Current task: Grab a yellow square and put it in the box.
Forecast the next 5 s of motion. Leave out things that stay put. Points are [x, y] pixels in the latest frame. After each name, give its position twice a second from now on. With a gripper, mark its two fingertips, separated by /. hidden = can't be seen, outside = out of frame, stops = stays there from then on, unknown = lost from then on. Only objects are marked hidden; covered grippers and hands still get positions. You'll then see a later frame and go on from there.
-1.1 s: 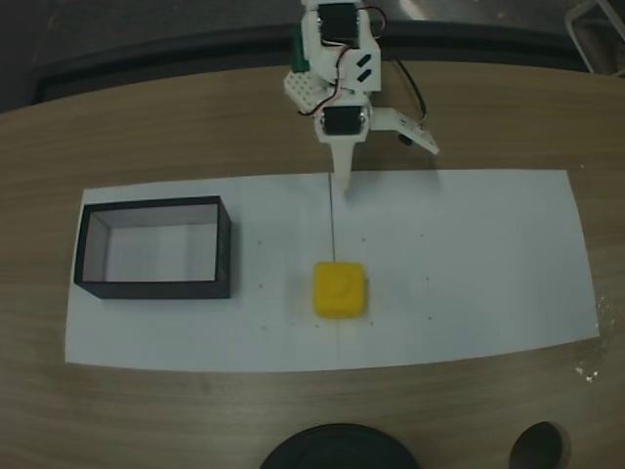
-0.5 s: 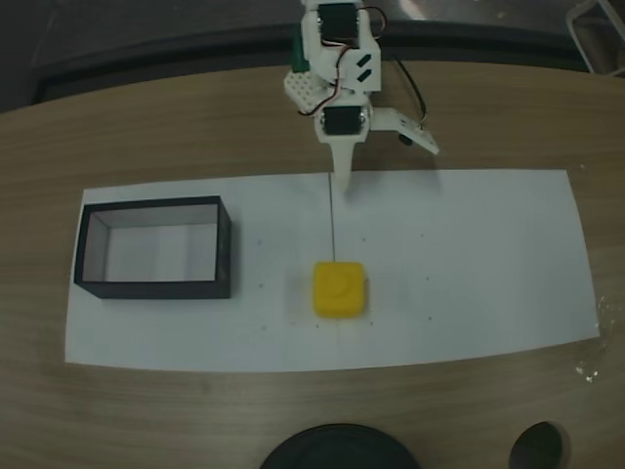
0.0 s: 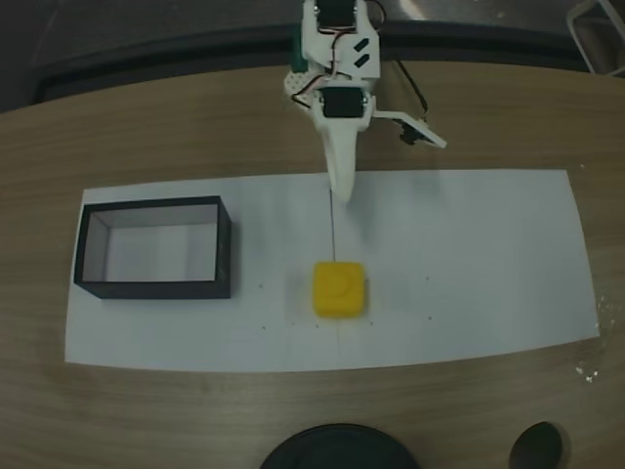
yellow block: [339, 289] [339, 289] [339, 289] [334, 289] [290, 277] [104, 219] [132, 241] [145, 251] stops
white robot gripper: [344, 201]/[343, 195] [399, 203]/[374, 190] [367, 282]/[359, 234] [339, 312]/[341, 260] [290, 298]/[298, 255] [83, 228]/[119, 193] [106, 251]/[149, 218] [140, 273]/[174, 227] [415, 165]/[410, 159] [371, 139]/[372, 140] [332, 167]/[333, 163]

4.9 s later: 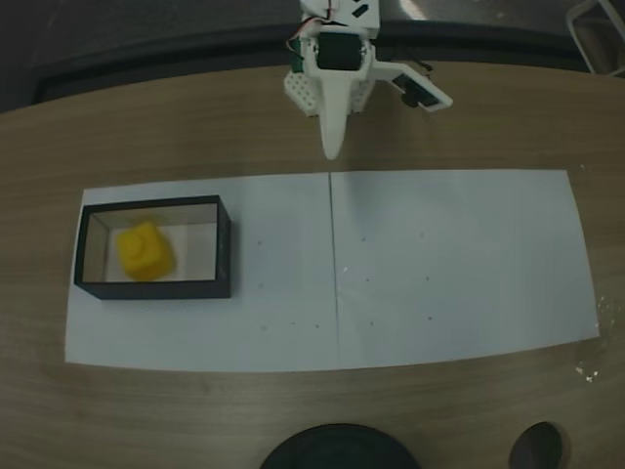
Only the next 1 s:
white robot gripper: [331, 159]/[332, 155] [337, 197]/[337, 191] [339, 187]/[339, 182]

